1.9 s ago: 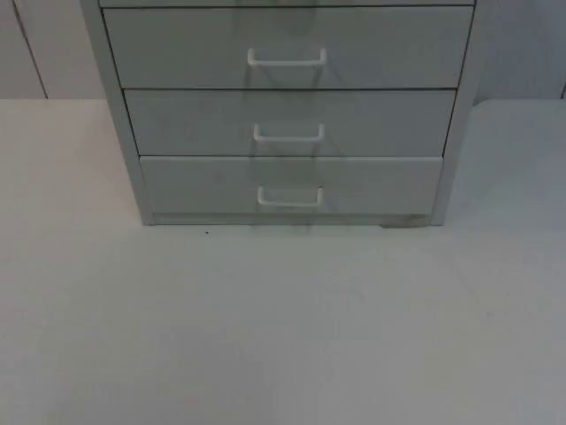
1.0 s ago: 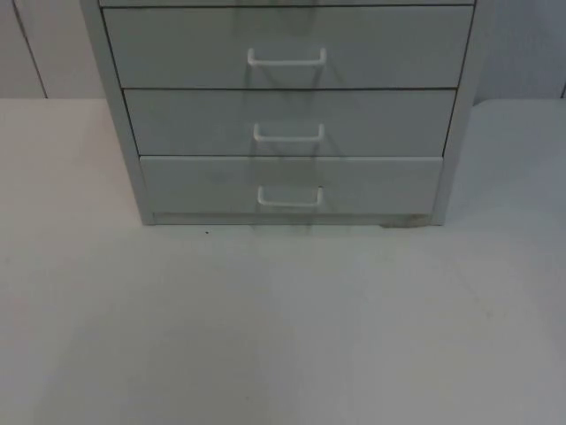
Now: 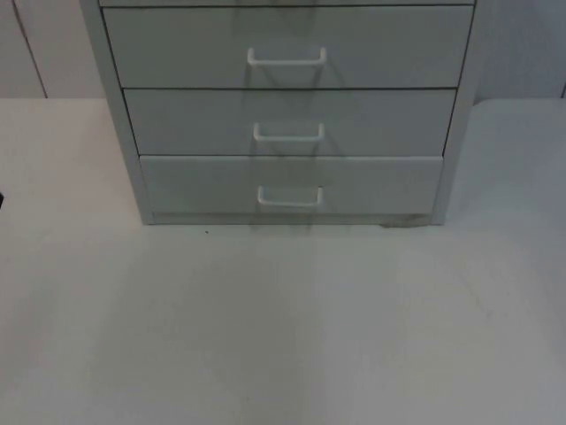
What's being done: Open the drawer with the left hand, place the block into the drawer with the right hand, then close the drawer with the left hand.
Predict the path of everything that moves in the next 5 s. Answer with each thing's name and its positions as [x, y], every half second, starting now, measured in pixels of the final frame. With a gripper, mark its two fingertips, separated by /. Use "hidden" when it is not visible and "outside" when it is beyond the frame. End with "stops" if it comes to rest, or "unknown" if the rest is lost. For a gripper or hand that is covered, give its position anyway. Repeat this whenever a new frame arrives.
gray drawer with white handle: [291, 184] [291, 184] [291, 184] [291, 184] [291, 184] [291, 184] [291, 184] [291, 184] [291, 185] [289, 187] [284, 225]
robot's left gripper: outside [68, 93]/[152, 125] [233, 129]/[263, 213] [281, 211]/[281, 277] [311, 226]/[300, 288] [300, 200]/[297, 259] [297, 211]/[291, 268] [299, 205]/[295, 260] [290, 215]/[289, 237] [286, 225]/[286, 229] [278, 312]/[278, 317]

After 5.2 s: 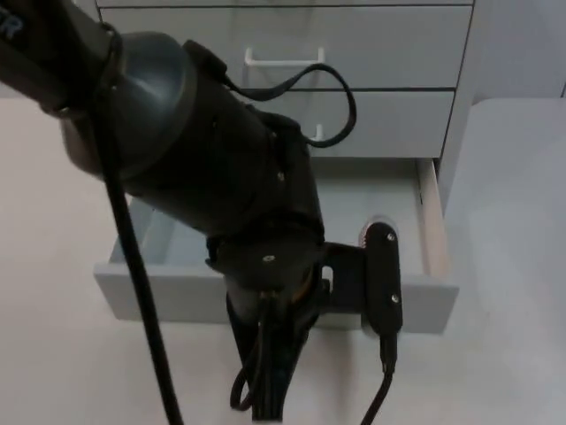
robot's left gripper: [271, 342]/[271, 347] [268, 367]/[268, 374] [249, 359]/outside [238, 324]/[242, 403] [235, 206]/[260, 289] [175, 126]/[219, 200] outside/[38, 92] outside outside outside outside

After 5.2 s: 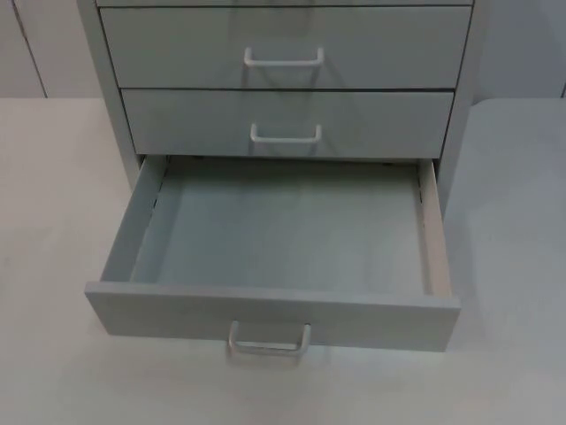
blue block: hidden hidden hidden hidden hidden hidden hidden [527, 180] [379, 209] [317, 233] [313, 253]
robot's right gripper: outside outside outside outside outside outside outside [498, 184]/[558, 181] [319, 211]/[371, 209] [284, 249]/[330, 246] [286, 264]/[330, 262]

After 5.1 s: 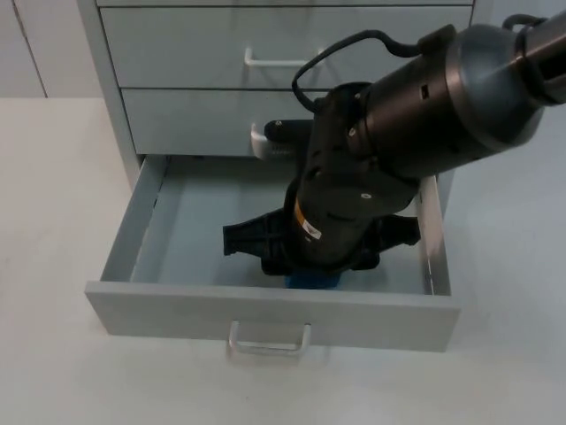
robot's left gripper: outside outside outside outside outside outside outside outside [130, 138]/[130, 138] [251, 296]/[251, 296] [245, 290]/[245, 291]
robot's right gripper: [285, 264]/[330, 262] [275, 253]/[342, 251] [301, 182]/[379, 174] [383, 247]/[465, 224] [548, 239]/outside outside outside stops

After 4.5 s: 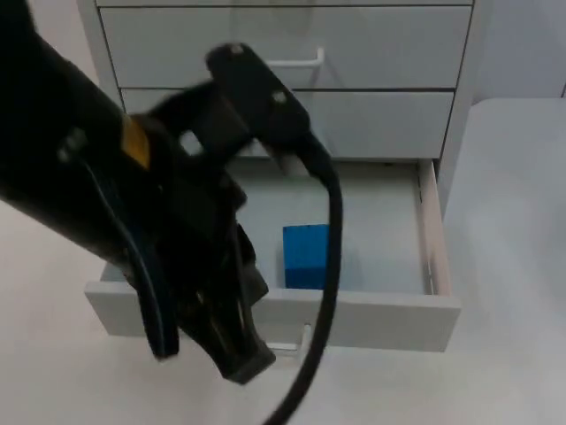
gray drawer with white handle: [278, 251] [278, 251] [278, 251] [279, 245] [282, 234] [285, 223] [286, 211] [287, 198] [288, 186] stops
blue block: [310, 257] [310, 257] [310, 257] [312, 247] [314, 232] [316, 216] hidden hidden hidden hidden hidden
robot's left gripper: [251, 296]/[251, 296] [245, 290]/[245, 291] [256, 325]/[256, 325] [270, 346]/[270, 346] [279, 328]/[279, 328] [267, 270]/[267, 270] [269, 212]/[269, 212] [288, 190]/[288, 190] [287, 182]/[287, 182] [325, 168]/[325, 168] [335, 88]/[335, 88]

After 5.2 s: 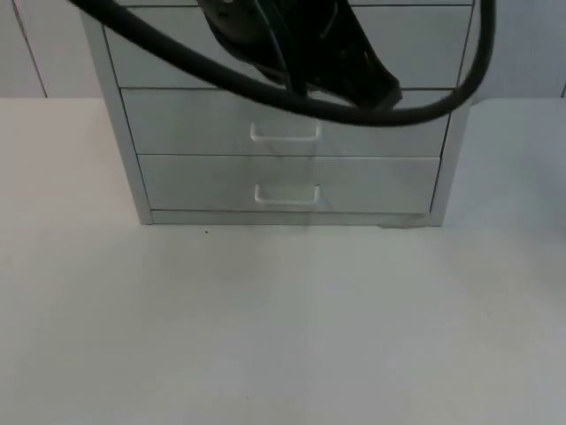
robot's left gripper: [316, 75]/[316, 75] [212, 39]/[212, 39] outside outside stops

